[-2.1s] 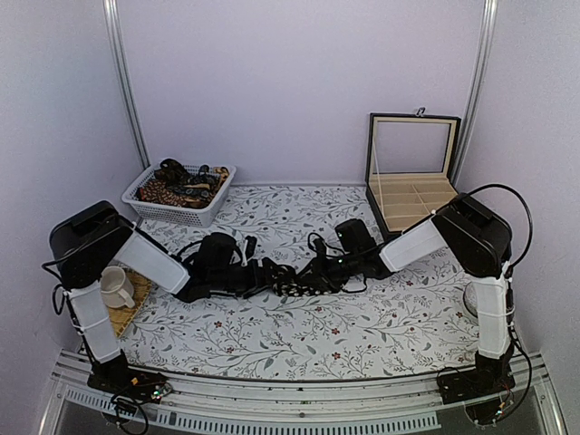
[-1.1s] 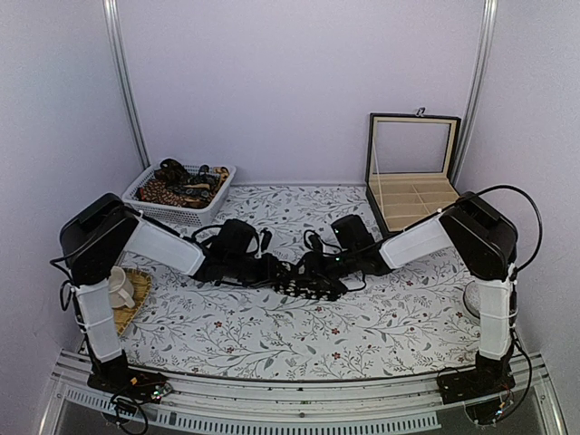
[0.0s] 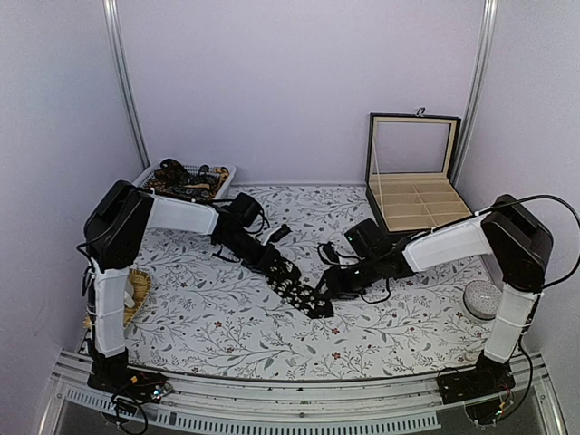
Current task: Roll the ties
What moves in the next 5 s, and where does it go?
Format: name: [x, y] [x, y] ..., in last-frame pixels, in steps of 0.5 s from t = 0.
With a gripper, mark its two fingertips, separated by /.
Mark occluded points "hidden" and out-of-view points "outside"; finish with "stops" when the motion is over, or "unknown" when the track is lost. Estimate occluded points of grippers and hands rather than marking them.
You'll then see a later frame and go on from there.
robot's left gripper: [281, 275]/[286, 276] [282, 276]/[287, 277] [281, 275]/[285, 276] [273, 275]/[279, 277] [273, 267]/[281, 274] [278, 263]/[286, 273] [286, 267]/[294, 279] [283, 268]/[293, 288] [287, 262]/[300, 286] [301, 236]/[326, 268] [252, 270]/[279, 284]
robot's right gripper: [313, 295]/[324, 296] [301, 307]/[311, 307] [305, 301]/[315, 301] [309, 293]/[321, 293] [318, 294]/[332, 298] [332, 294]/[344, 301] [338, 291]/[350, 299] [338, 290]/[350, 298] [337, 272]/[349, 281] [326, 251]/[340, 260] [300, 251]/[311, 258]

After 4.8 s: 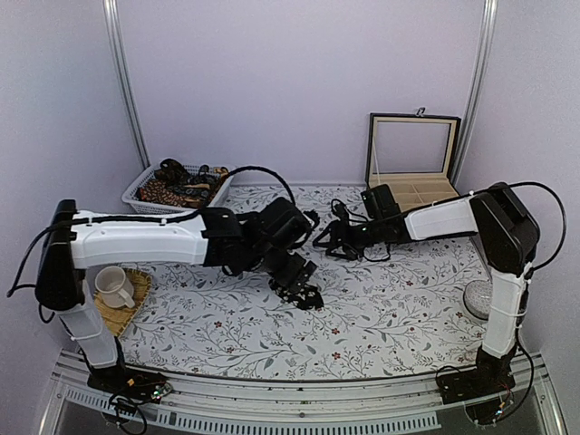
black floral tie: [296, 289] [296, 287] [295, 290] [292, 294] [289, 299] [287, 302] [286, 303] [284, 305] [279, 308] stops
robot's left gripper: [276, 247]/[308, 273] [253, 277]/[272, 284] [265, 286]/[275, 289] [268, 299]/[275, 301] [272, 298]/[276, 299] [273, 299]/[277, 300] [266, 297]/[281, 300] [246, 287]/[272, 293] [247, 292]/[270, 293] [239, 279]/[261, 280] [225, 285]/[248, 286]
robot's right gripper: [313, 244]/[326, 253] [293, 256]/[303, 263] [293, 268]/[298, 270] [294, 277]/[298, 279] [292, 287]/[296, 289] [291, 290]/[295, 293] [292, 290]/[297, 292] [291, 291]/[296, 293] [283, 293]/[300, 295] [265, 280]/[294, 280] [257, 296]/[289, 286]

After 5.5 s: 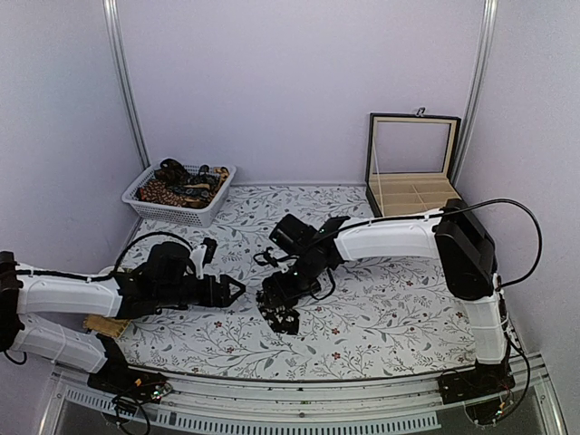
black floral tie: [278, 311] [276, 317] [274, 321] [273, 323] [271, 323] [271, 322] [267, 323] [268, 324] [268, 324] [267, 323] [264, 321]
robot's left gripper: [222, 287]/[245, 288] [225, 301]/[245, 301] [237, 308]/[251, 308] [245, 308]/[256, 308] [223, 295]/[248, 297] [247, 298]/[268, 299] [252, 303]/[270, 304] [255, 311]/[269, 312] [257, 310]/[270, 315] [254, 309]/[267, 316] [252, 308]/[268, 321]
robot's right gripper: [265, 307]/[292, 297] [265, 312]/[284, 303] [260, 312]/[281, 303] [256, 317]/[279, 307] [264, 327]/[289, 316] [268, 325]/[292, 317] [262, 324]/[283, 317] [261, 326]/[279, 319] [262, 327]/[281, 320] [270, 324]/[288, 316] [277, 301]/[294, 293]

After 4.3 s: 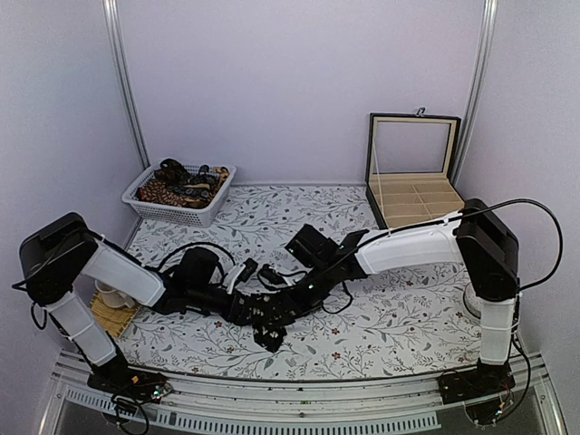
black floral tie: [268, 324] [265, 321] [261, 319] [260, 318] [260, 317] [259, 317] [259, 317] [259, 317] [260, 318] [260, 321] [257, 296]
robot's left gripper: [256, 309]/[269, 316] [253, 309]/[267, 319] [244, 308]/[262, 321] [244, 308]/[261, 321] [242, 308]/[262, 322] [233, 300]/[260, 317] [232, 301]/[251, 308] [248, 306]/[261, 311] [255, 307]/[263, 312] [255, 311]/[260, 314] [246, 301]/[253, 305]
robot's right gripper: [266, 327]/[285, 319] [277, 303]/[294, 294] [267, 285]/[282, 280] [260, 299]/[274, 297] [258, 305]/[264, 304] [259, 307]/[264, 306] [259, 308]/[264, 307] [260, 311]/[264, 310] [263, 312]/[268, 310] [264, 312]/[275, 309] [303, 261]/[323, 262]

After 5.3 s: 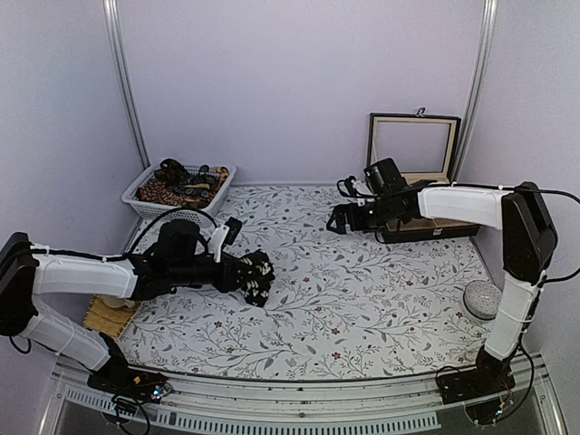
black floral tie: [256, 277] [255, 233] [253, 228] [252, 228] [250, 225] [248, 223] [264, 228] [282, 235] [308, 254] [330, 280] [327, 285]
black compartment box with glass lid: [420, 183] [420, 183] [420, 183] [420, 183] [420, 183] [403, 188] [372, 205] [337, 223] [321, 232] stops
robot's left gripper: [251, 269]/[259, 273] [249, 223]/[257, 227] [248, 219]/[256, 223] [246, 220]/[255, 224] [244, 216]/[252, 220] [242, 214]/[251, 218] [236, 206]/[245, 209] [263, 222]/[270, 227] [312, 245]/[318, 249] [328, 273]/[334, 277] [324, 273]/[330, 280]
robot's right gripper: [329, 226]/[358, 226] [401, 169]/[430, 178] [412, 188]/[434, 194] [421, 214]/[440, 218] [423, 224]/[432, 226] [399, 238]/[410, 237] [351, 269]/[363, 265] [337, 288]/[363, 273] [385, 194]/[420, 196] [382, 212]/[416, 214] [380, 215]/[413, 217]

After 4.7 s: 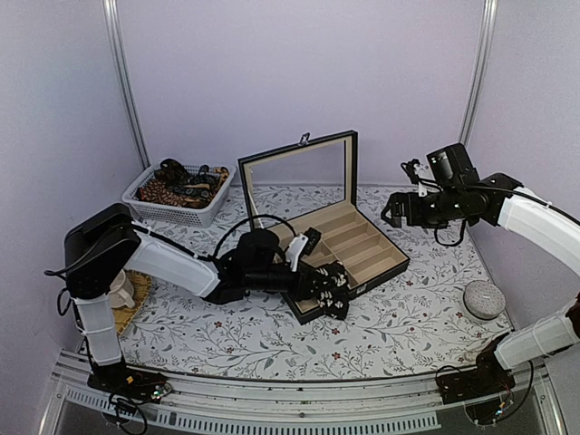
robot's left gripper: [326, 277]/[333, 282] [320, 276]/[327, 284] [326, 282]/[333, 293] [327, 282]/[333, 294] [327, 283]/[333, 294] [324, 282]/[331, 295] [316, 266]/[334, 300] [313, 272]/[330, 308] [294, 256]/[318, 282] [292, 271]/[315, 297] [290, 265]/[314, 290]
robot's right gripper: [381, 216]/[415, 217] [379, 214]/[412, 216] [372, 218]/[403, 221] [336, 267]/[352, 271] [330, 277]/[341, 280] [326, 279]/[333, 280] [325, 283]/[332, 284] [325, 284]/[332, 285] [325, 286]/[333, 286] [325, 287]/[332, 288] [320, 284]/[335, 284]

